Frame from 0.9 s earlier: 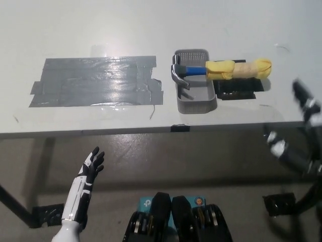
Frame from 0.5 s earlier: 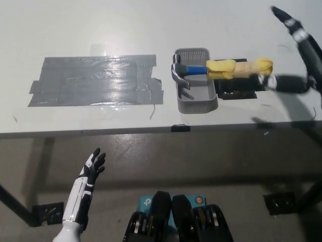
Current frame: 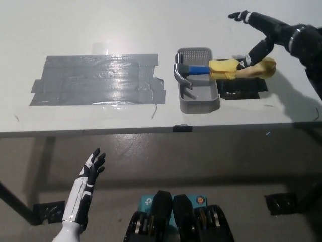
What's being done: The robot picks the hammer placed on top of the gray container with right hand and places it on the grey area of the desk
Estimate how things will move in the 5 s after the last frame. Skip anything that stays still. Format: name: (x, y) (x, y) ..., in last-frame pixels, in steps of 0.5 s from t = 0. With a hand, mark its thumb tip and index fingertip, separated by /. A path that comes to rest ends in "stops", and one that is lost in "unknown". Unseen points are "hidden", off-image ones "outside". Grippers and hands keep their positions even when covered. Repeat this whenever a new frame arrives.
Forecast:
hammer with yellow-wrapped handle: (224, 70) (224, 70) (224, 70) (224, 70) (224, 70) (224, 70) (222, 70) (226, 59) (221, 17) (160, 11) (112, 42)
left robot hand: (95, 165)/(99, 148) (93, 162)/(98, 145) (92, 161)/(97, 144) (92, 161)/(96, 143) (91, 160)/(96, 143) (91, 160)/(96, 143) (91, 160)/(95, 143) (91, 157)/(95, 140) (92, 156)/(97, 139) (97, 156)/(102, 137) (112, 161)/(118, 139)
right robot hand: (238, 68)/(228, 16) (233, 77)/(218, 38) (229, 85)/(213, 52) (229, 90)/(215, 58) (232, 93)/(217, 61) (225, 94)/(217, 61) (222, 90)/(220, 58) (223, 78)/(222, 46) (215, 35)/(223, 2) (160, 33)/(161, 0) (114, 62)/(109, 27)

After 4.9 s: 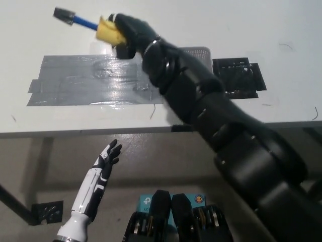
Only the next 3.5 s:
hammer with yellow-wrapped handle: (112, 33) (113, 78) (122, 92) (129, 99) stops
left robot hand: (110, 159)/(116, 139) (121, 165)/(126, 141) (126, 165)/(131, 140) (128, 164)/(134, 138) (128, 162)/(134, 137) (129, 161)/(133, 136) (130, 159)/(134, 137) (131, 153)/(133, 134)
right robot hand: (115, 53)/(110, 18) (113, 95)/(106, 63) (124, 109)/(117, 76) (125, 108)/(124, 72) (126, 54)/(139, 32) (140, 25)/(162, 4) (200, 94)/(214, 33) (231, 144)/(257, 90)

